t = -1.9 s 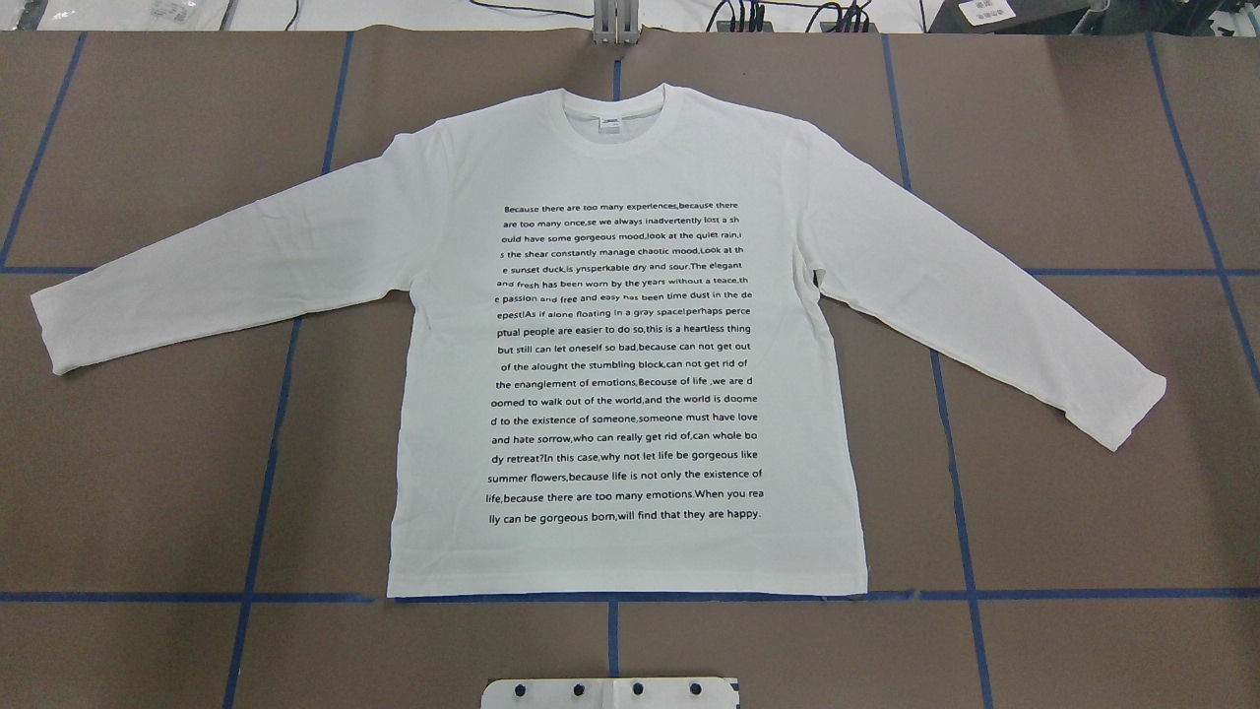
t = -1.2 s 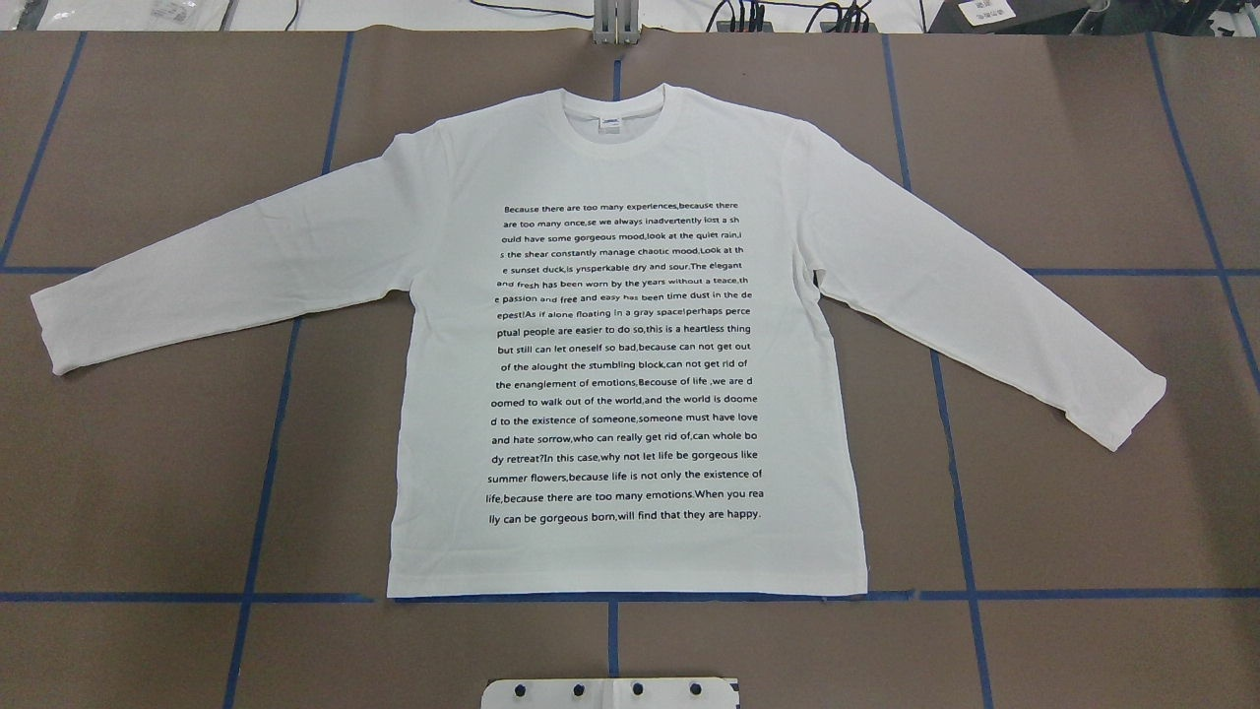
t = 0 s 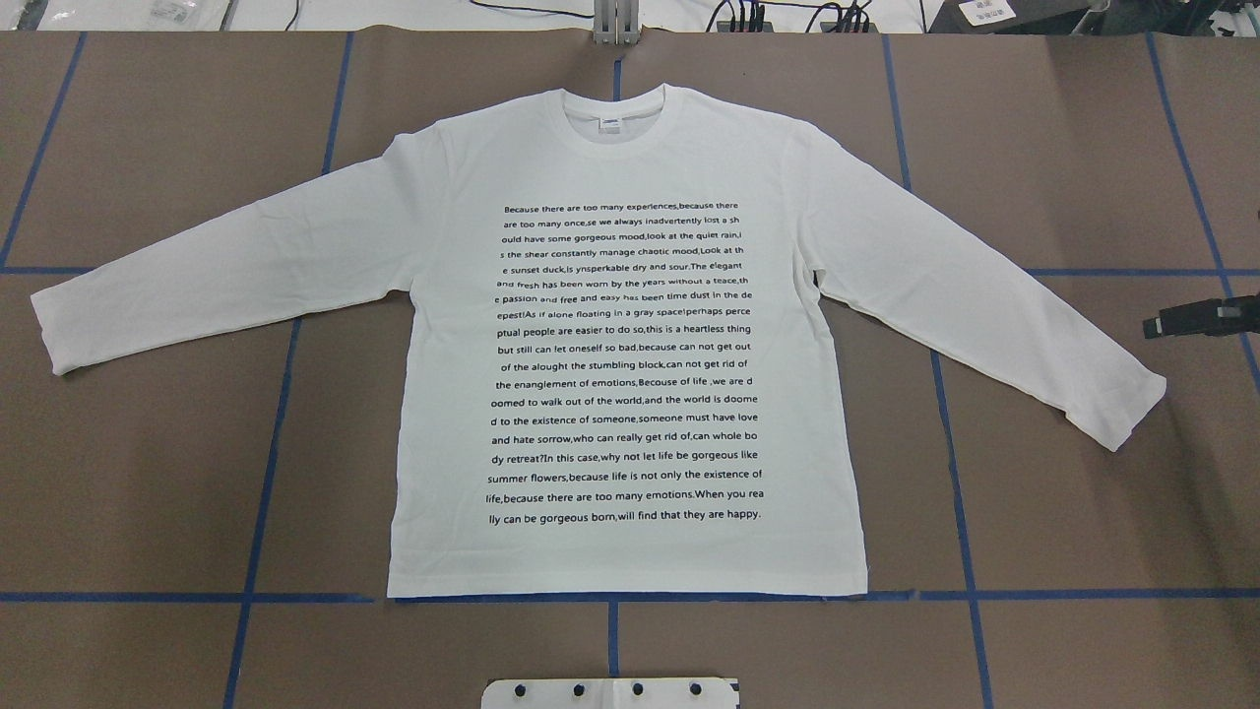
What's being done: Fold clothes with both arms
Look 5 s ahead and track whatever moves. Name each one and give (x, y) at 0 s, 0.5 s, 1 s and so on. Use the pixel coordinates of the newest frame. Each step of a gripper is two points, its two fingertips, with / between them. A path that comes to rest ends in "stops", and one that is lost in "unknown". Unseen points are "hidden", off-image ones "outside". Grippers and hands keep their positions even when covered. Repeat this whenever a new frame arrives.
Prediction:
white long-sleeve printed shirt: (616, 335) (616, 335) (616, 335) (616, 335) (616, 335) (616, 335) (616, 335) (615, 335) (608, 333) (595, 330) (579, 329)
robot's right gripper: (1150, 328)/(1214, 325) (1112, 356)/(1168, 358) (1125, 370)/(1180, 372) (1131, 376)/(1183, 379) (1133, 380)/(1178, 382) (1133, 381)/(1169, 383) (1140, 381)/(1151, 381) (1131, 361)/(1132, 361) (1095, 279)/(1096, 279) (989, 171)/(990, 171) (809, 85)/(811, 85)

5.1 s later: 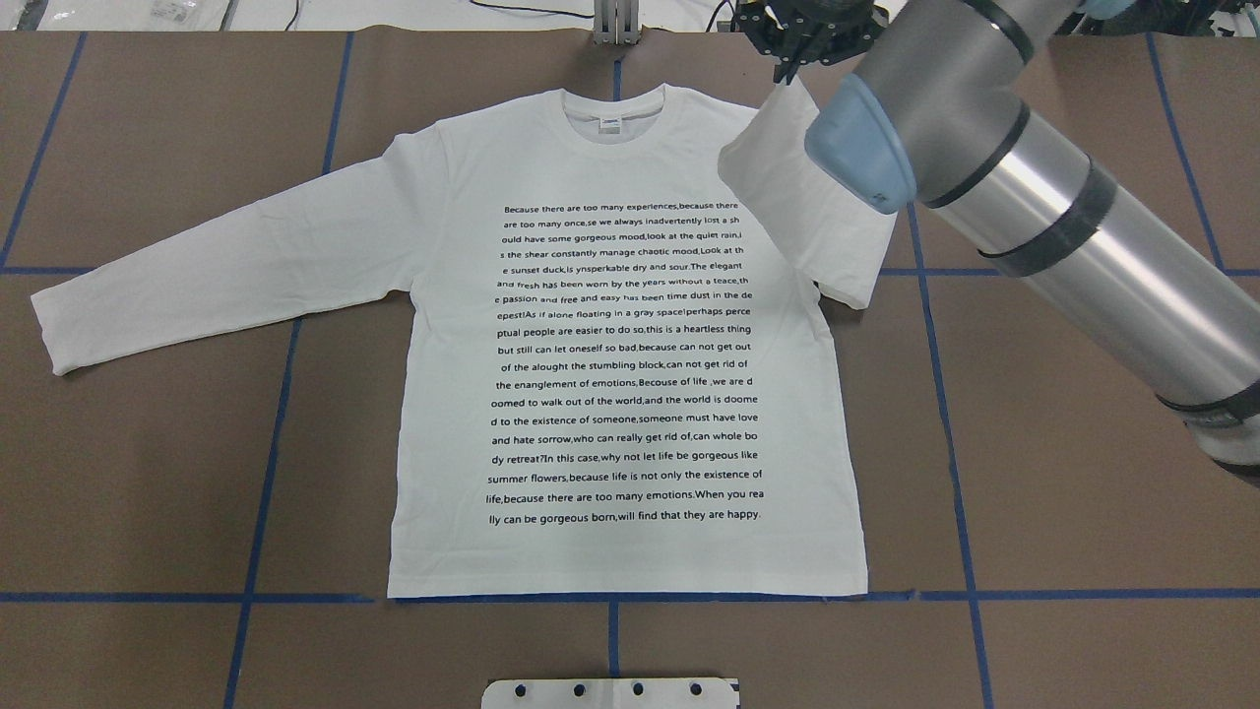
robot's left gripper: outside outside outside outside outside outside outside outside outside outside/(47, 354) (21, 344)/(79, 361)
robot's right gripper: (775, 76)/(777, 77) (612, 117)/(613, 117) (545, 187)/(547, 187) (515, 196)/(516, 196) (472, 188)/(512, 190) (448, 176)/(526, 181) (542, 132)/(625, 130) (773, 131)/(855, 119) (921, 163)/(1003, 144) (937, 171)/(1019, 153) (939, 173)/(1021, 155)

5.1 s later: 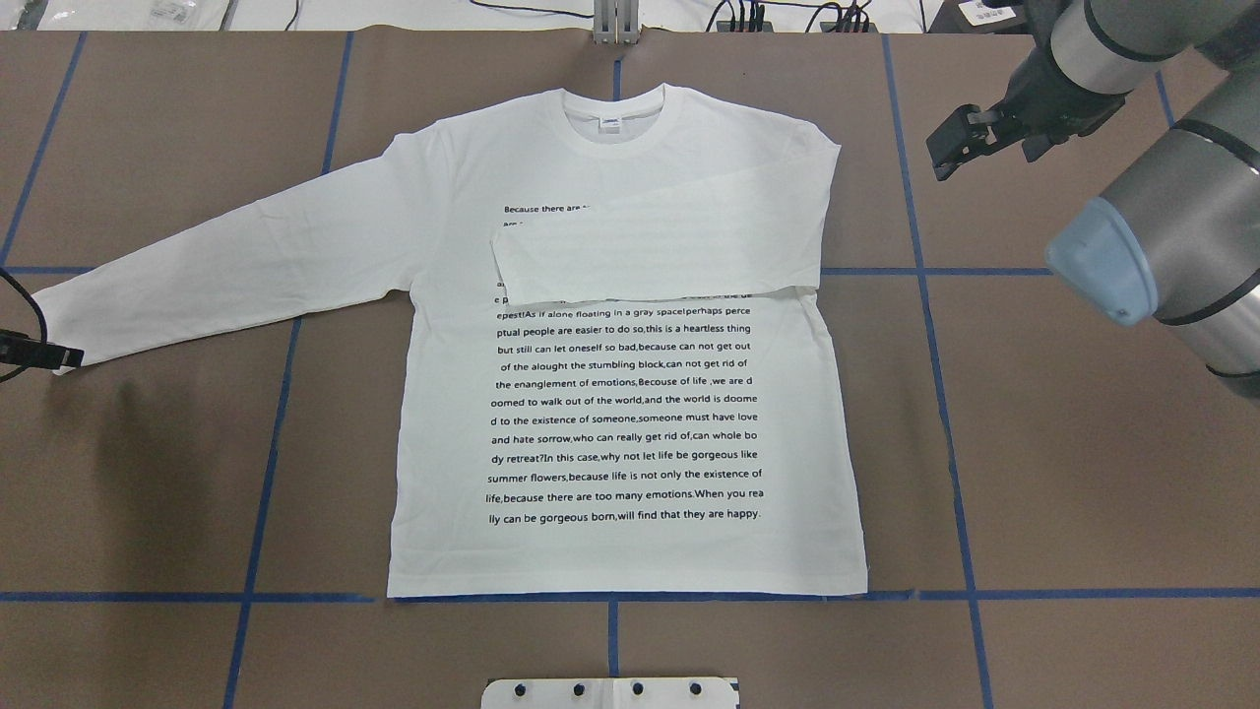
white long-sleeve printed shirt: (571, 335) (571, 335) (571, 335) (571, 335) (571, 335) (571, 335) (571, 335) (572, 335) (579, 335) (593, 335) (609, 338)
robot's left gripper: (22, 343)/(79, 359) (36, 347)/(88, 363) (44, 352)/(93, 368) (49, 355)/(92, 369) (56, 360)/(85, 369) (54, 362)/(83, 372) (59, 364)/(80, 371) (72, 363)/(73, 363) (98, 309)/(98, 309) (183, 181)/(184, 181) (359, 96)/(360, 96)

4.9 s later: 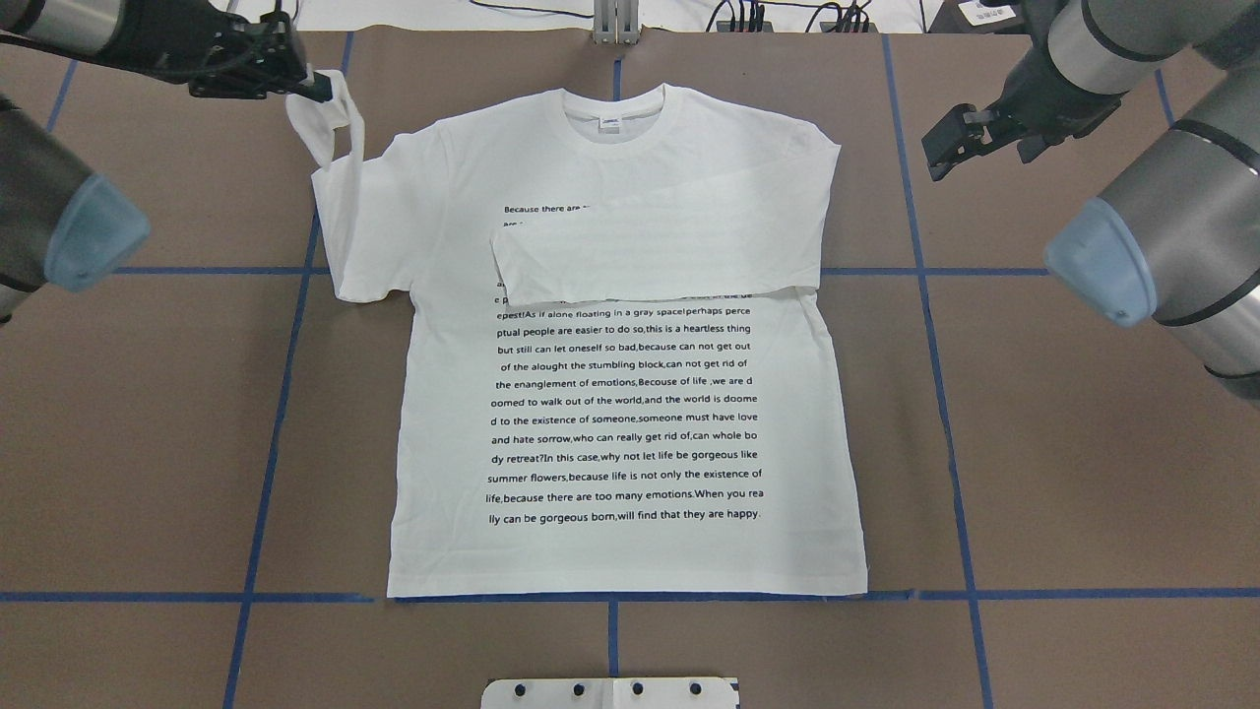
robot's left gripper: (336, 95)/(336, 95) (540, 189)/(540, 189) (641, 254)/(641, 254) (673, 288)/(718, 278) (627, 302)/(702, 292) (449, 226)/(525, 233) (285, 136)/(358, 161) (222, 115)/(290, 145) stops
robot's right gripper: (934, 173)/(1016, 156) (934, 173)/(1016, 156) (935, 173)/(1017, 157) (931, 175)/(1014, 160) (876, 190)/(958, 179) (792, 196)/(874, 190) (647, 200)/(726, 199) (562, 239)/(634, 238) (543, 291)/(610, 288) (553, 307)/(615, 297) (592, 304)/(609, 299)

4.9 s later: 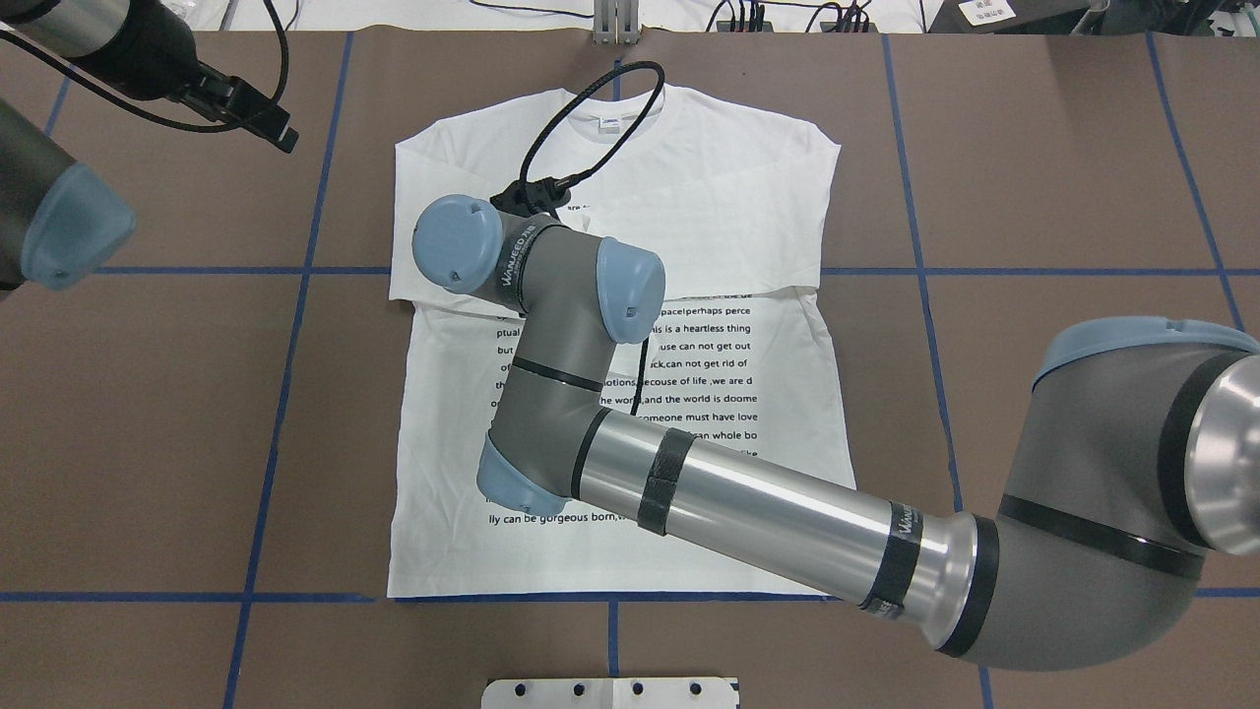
robot's left gripper: (223, 114)/(292, 144) (223, 113)/(292, 143) (225, 116)/(294, 146) (231, 118)/(302, 143) (276, 183)/(355, 190) (323, 278)/(404, 280) (347, 397)/(424, 394) (354, 520)/(430, 512) (359, 546)/(432, 539) (370, 557)/(438, 552) (378, 577)/(439, 573)
robot's right gripper: (587, 306)/(611, 299) (631, 267)/(634, 265) (685, 234)/(714, 214) (694, 212)/(753, 174) (706, 228)/(779, 207) (788, 318)/(868, 305) (803, 424)/(886, 416) (809, 498)/(890, 491) (814, 514)/(893, 507) stops

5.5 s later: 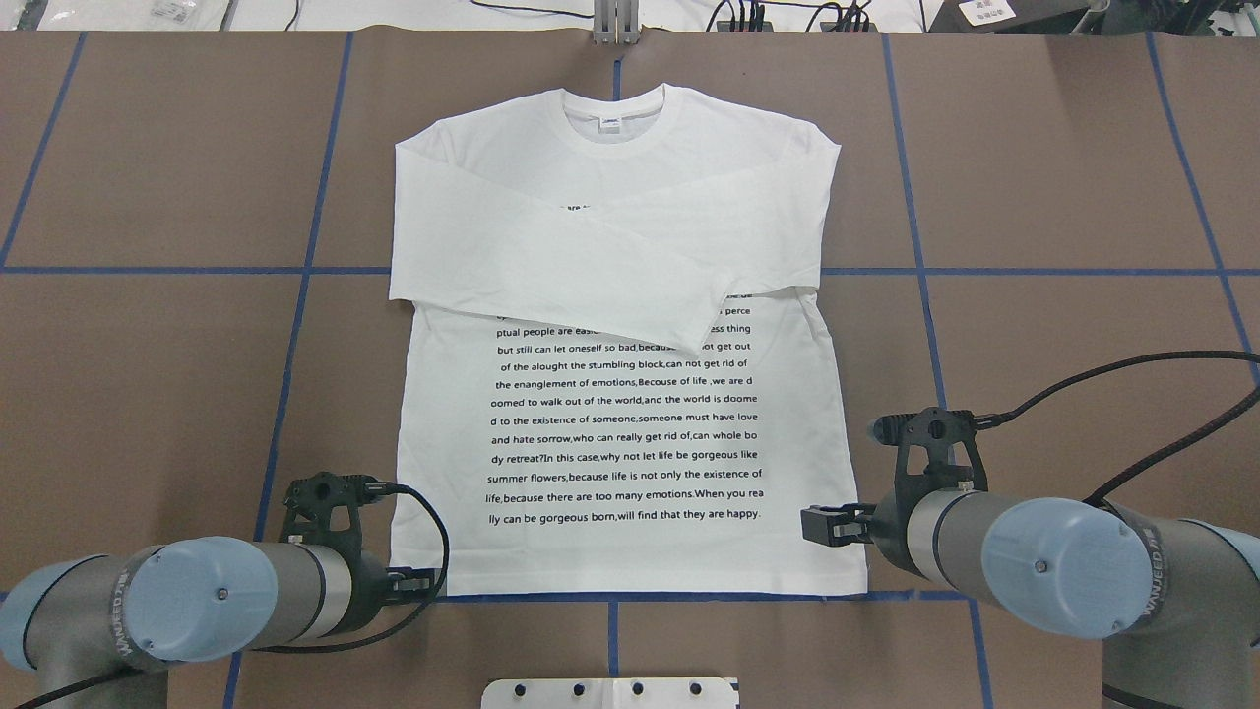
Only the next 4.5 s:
white long-sleeve printed shirt: (622, 347) (622, 347) (622, 347) (622, 347) (622, 348) (622, 349) (622, 350) (622, 350) (622, 367) (621, 421)
robot's left gripper: (384, 585)/(442, 582) (413, 585)/(425, 584) (419, 586)/(422, 586) (429, 587)/(432, 587) (432, 586)/(435, 586) (433, 587)/(436, 587) (434, 588)/(437, 588) (434, 588)/(437, 588) (435, 591)/(438, 591) (382, 637)/(386, 637)
robot's right gripper: (815, 514)/(894, 507) (815, 514)/(893, 507) (816, 519)/(895, 516) (808, 548)/(886, 552) (819, 563)/(881, 567) (833, 565)/(887, 569) (833, 575)/(879, 577) (840, 579)/(864, 580) (861, 579)/(863, 579) (920, 594)/(923, 594)

